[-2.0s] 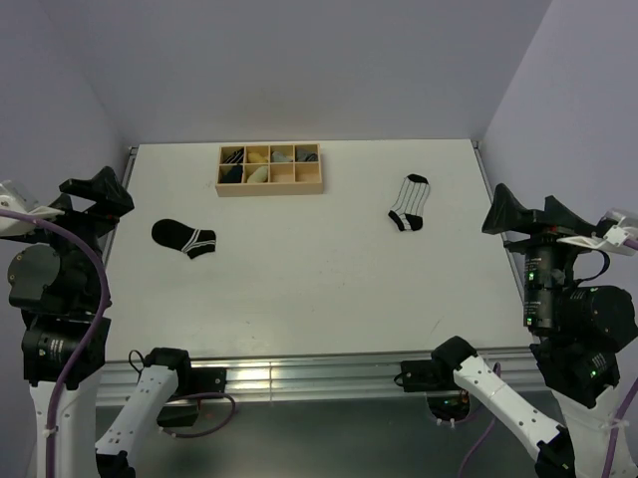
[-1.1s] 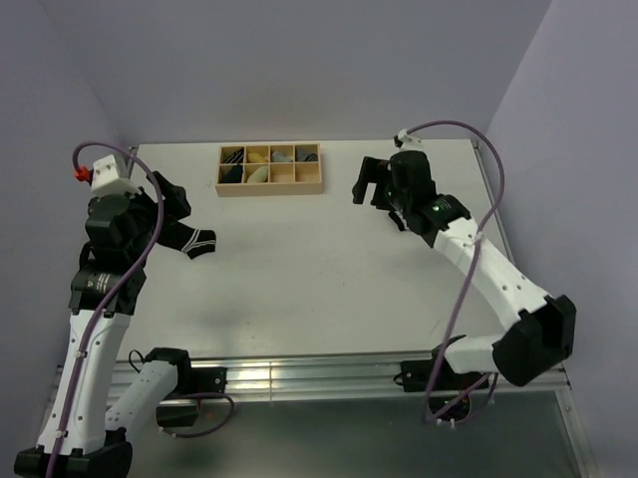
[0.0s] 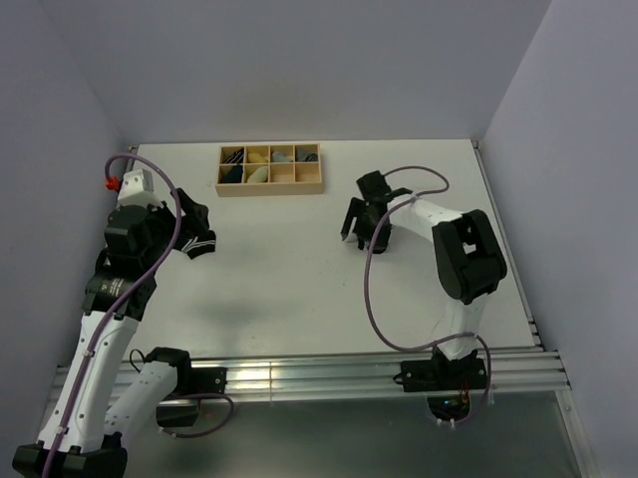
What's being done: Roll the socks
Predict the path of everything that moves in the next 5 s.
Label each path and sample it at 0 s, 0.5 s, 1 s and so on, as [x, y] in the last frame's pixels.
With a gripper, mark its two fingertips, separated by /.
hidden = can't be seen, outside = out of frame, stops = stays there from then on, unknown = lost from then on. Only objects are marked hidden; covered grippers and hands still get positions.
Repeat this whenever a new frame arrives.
white sock with black stripes: [374, 223] [342, 246] [341, 248] [341, 248] [341, 248] [338, 250] [330, 255] [319, 260] stops
robot's left gripper: [172, 218]/[206, 207] [183, 223]/[214, 211] [191, 228]/[220, 215] [196, 234]/[225, 220] [198, 235]/[226, 221] [204, 238]/[232, 224] [226, 246]/[251, 232] [262, 265]/[285, 251] [283, 267]/[302, 256] [292, 273]/[306, 264] [296, 274]/[299, 272]
robot's right gripper: [345, 239]/[369, 248] [316, 259]/[336, 256] [318, 265]/[329, 259] [319, 274]/[327, 268] [318, 276]/[327, 270] [323, 273]/[323, 273] [305, 285]/[305, 285] stops

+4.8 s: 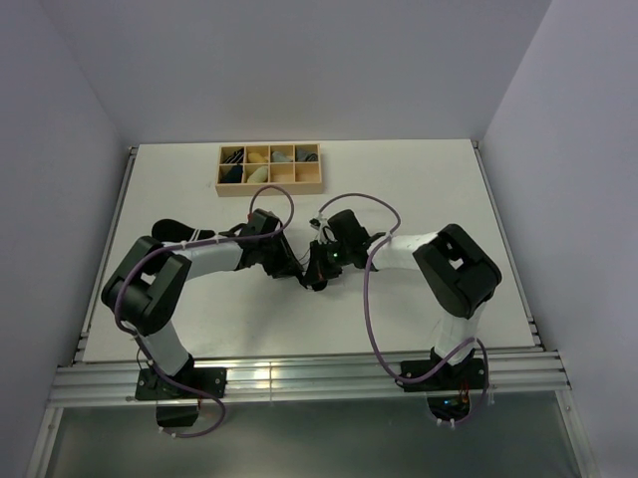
robot's left gripper: [296, 273]/[302, 269] [297, 271]/[297, 271] [296, 270]/[296, 270] [297, 267]/[297, 267] [296, 270]/[296, 270] [296, 270]/[296, 270] [278, 270]/[300, 257] [279, 273]/[298, 259] [286, 276]/[294, 270] [291, 278]/[300, 273] [299, 270]/[306, 265]
robot's right gripper: [304, 282]/[304, 282] [307, 276]/[308, 276] [300, 283]/[313, 275] [298, 295]/[310, 283] [297, 288]/[308, 276] [302, 283]/[302, 283] [306, 286]/[306, 286] [313, 273]/[313, 273] stops

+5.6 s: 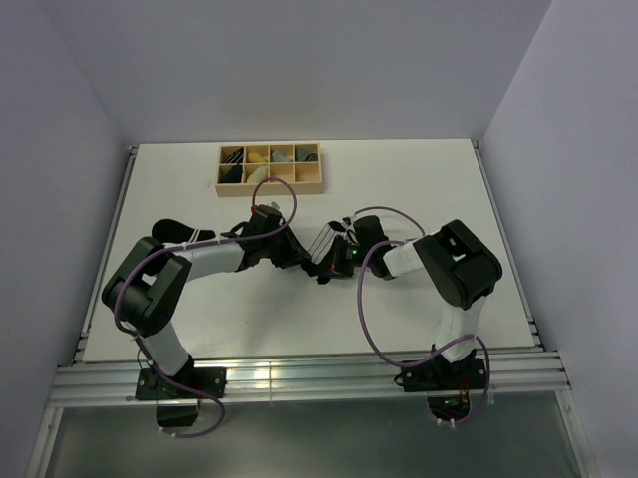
robot's right gripper: [314, 273]/[314, 273] [314, 273]/[314, 273] [317, 271]/[320, 272] [326, 271]/[330, 271] [313, 270]/[315, 270] [329, 266]/[331, 266] [309, 270]/[314, 267] [312, 276]/[316, 272] [313, 277]/[318, 272] stops

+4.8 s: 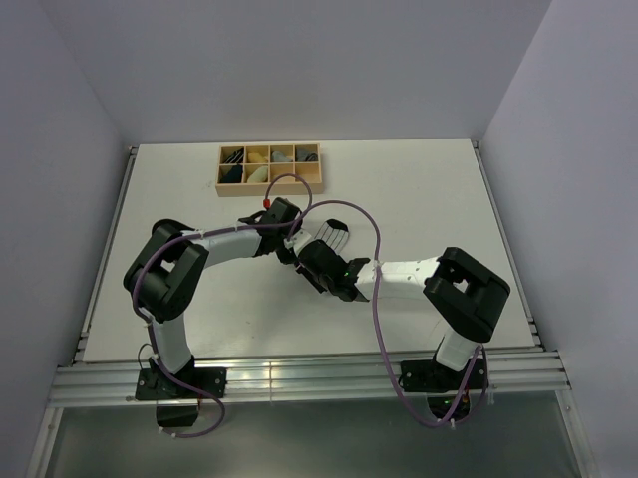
white sock with black stripes: [326, 248] [326, 248] [327, 250] [321, 253] [317, 256] [319, 256] [320, 256] [322, 256] [322, 254] [316, 257] [314, 258]
robot's left gripper: [308, 260]/[309, 260] [308, 260]/[309, 260] [308, 260]/[308, 260] [297, 266]/[305, 261] [277, 280]/[295, 267] [284, 283]/[293, 277] [293, 278]/[303, 271] [300, 272]/[305, 268] [304, 267]/[304, 267] [291, 268]/[291, 268] [290, 269]/[290, 269]
robot's right gripper: [315, 276]/[321, 271] [315, 276]/[320, 270] [314, 275]/[315, 274] [313, 277]/[313, 277] [310, 283]/[310, 283] [314, 282]/[314, 282] [314, 281]/[314, 281] [314, 281]/[314, 281] [316, 276]/[319, 278] [302, 284]/[309, 280] [287, 292]/[294, 283]

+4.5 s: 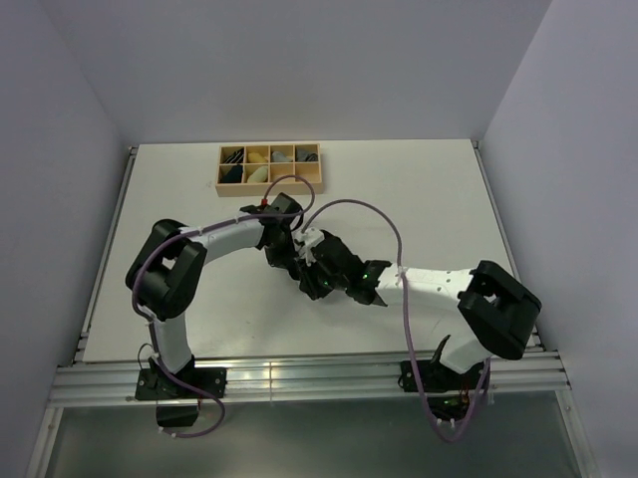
robot's left gripper: [291, 268]/[291, 268] [290, 269]/[290, 269] [290, 269]/[290, 269] [290, 269]/[290, 269] [289, 268]/[293, 267] [266, 265]/[286, 254] [270, 282]/[288, 271] [284, 282]/[299, 272] [296, 272]/[306, 265] [307, 265]/[308, 265] [297, 264]/[297, 264]
robot's right gripper: [301, 286]/[308, 281] [287, 291]/[294, 282] [291, 289]/[298, 280] [294, 285]/[299, 278] [298, 285]/[298, 285] [302, 287]/[302, 287] [304, 280]/[304, 280] [311, 273]/[311, 273] [313, 272]/[313, 272] [314, 272]/[314, 272] [319, 270]/[326, 271]

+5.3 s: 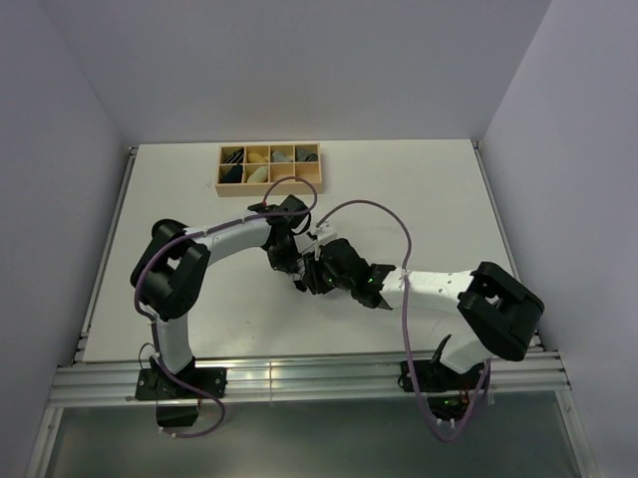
robot's left gripper: [291, 272]/[291, 272] [288, 275]/[288, 275] [288, 275]/[288, 275] [286, 274]/[288, 273] [266, 278]/[286, 265] [275, 277]/[292, 264] [286, 281]/[300, 271] [289, 278]/[304, 266] [294, 274]/[304, 266] [301, 268]/[301, 268] [296, 272]/[296, 272]
robot's right gripper: [304, 279]/[312, 274] [286, 290]/[294, 282] [291, 291]/[300, 285] [294, 286]/[294, 286] [299, 289]/[299, 289] [310, 286]/[310, 286] [314, 282]/[314, 282] [315, 282]/[315, 282] [315, 282]/[315, 282] [317, 280]/[319, 282] [307, 274]/[318, 271]

